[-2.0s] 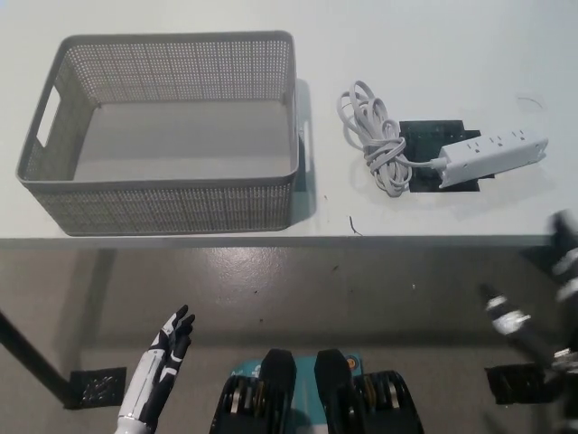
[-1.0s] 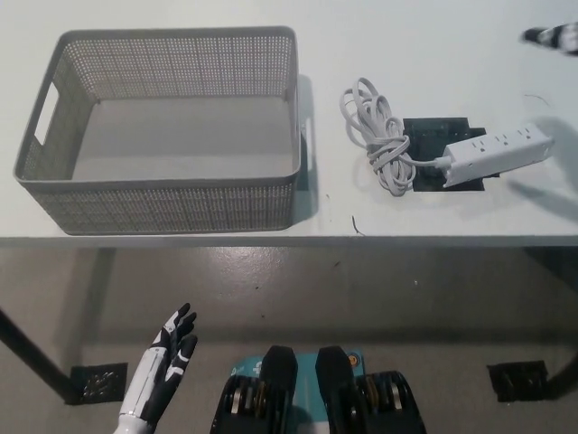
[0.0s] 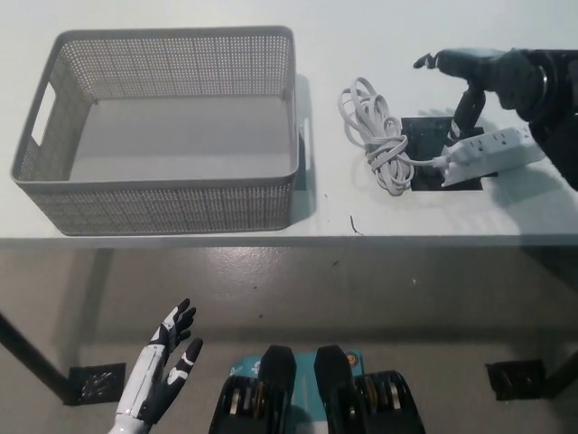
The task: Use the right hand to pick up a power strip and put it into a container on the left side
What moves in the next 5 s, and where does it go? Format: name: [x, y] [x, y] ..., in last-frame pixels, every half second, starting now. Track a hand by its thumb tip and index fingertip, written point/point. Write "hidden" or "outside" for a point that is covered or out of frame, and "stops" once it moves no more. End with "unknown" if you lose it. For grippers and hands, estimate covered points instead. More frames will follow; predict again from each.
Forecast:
white power strip with bundled cord: [452, 152] [452, 152] [452, 152] [449, 154] [439, 163] [435, 164] [438, 152] [446, 132] [437, 111] [433, 56] [428, 11]
left robot hand: [200, 340]/[188, 300] [201, 339]/[188, 298] [201, 333]/[189, 292] [202, 329]/[190, 288] [200, 329]/[191, 289] [194, 328]/[191, 290] [195, 332]/[191, 294] [194, 333]/[193, 298] [196, 334]/[196, 299] [201, 328]/[204, 295] [206, 321]/[210, 289]
right robot hand: [451, 141]/[415, 66] [434, 147]/[402, 80] [426, 184]/[403, 118] [421, 193]/[399, 130] [413, 191]/[395, 137] [408, 189]/[393, 137] [415, 169]/[397, 125] [427, 140]/[416, 110] [430, 105]/[416, 82] [432, 72]/[417, 52] outside

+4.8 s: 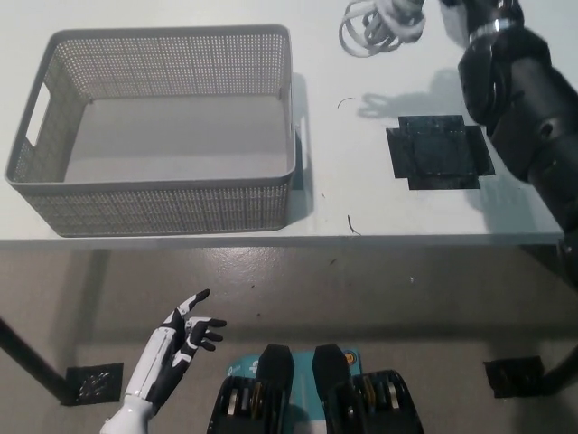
white power strip with bundled cord: [428, 11] hidden hidden [296, 5] [253, 20] [255, 29] [264, 35] [253, 39] [229, 33] [43, 98] [92, 63]
left robot hand: [205, 323]/[209, 291] [208, 317]/[212, 286] [211, 318]/[215, 286] [215, 320]/[217, 287] [218, 322]/[217, 289] [225, 292]/[223, 263] [225, 276]/[223, 243] [223, 269]/[223, 235] [243, 269]/[243, 229] [275, 289]/[262, 256] [280, 292]/[289, 256]
right robot hand: outside outside outside outside outside [256, 4]/[244, 0] [264, 9]/[251, 0] [253, 13]/[240, 0] [227, 8]/[214, 0] [11, 63]/[0, 36] [44, 27]/[20, 7]

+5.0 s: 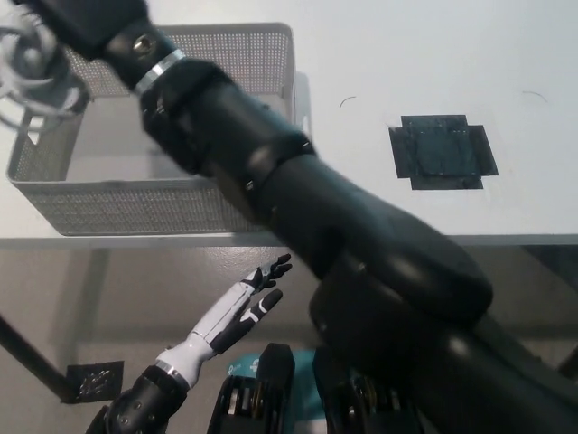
white power strip with bundled cord: [92, 63] [158, 38] [169, 109] [214, 130] [237, 140] [250, 141] stops
left robot hand: [280, 292]/[289, 256] [288, 296]/[299, 262] [292, 291]/[303, 258] [294, 292]/[304, 260] [294, 293]/[304, 263] [294, 294]/[303, 265] [294, 294]/[303, 265] [293, 294]/[303, 265] [282, 297]/[292, 268] [255, 331]/[266, 300] [230, 378]/[232, 355]
right robot hand: [44, 27]/[20, 7] [138, 3]/[123, 0] [144, 73]/[106, 5] [185, 97]/[171, 21] [215, 137]/[202, 77] [245, 147]/[231, 91] [294, 35]/[287, 18] outside [368, 352]/[374, 249] [391, 363]/[390, 305] [425, 387]/[425, 355]

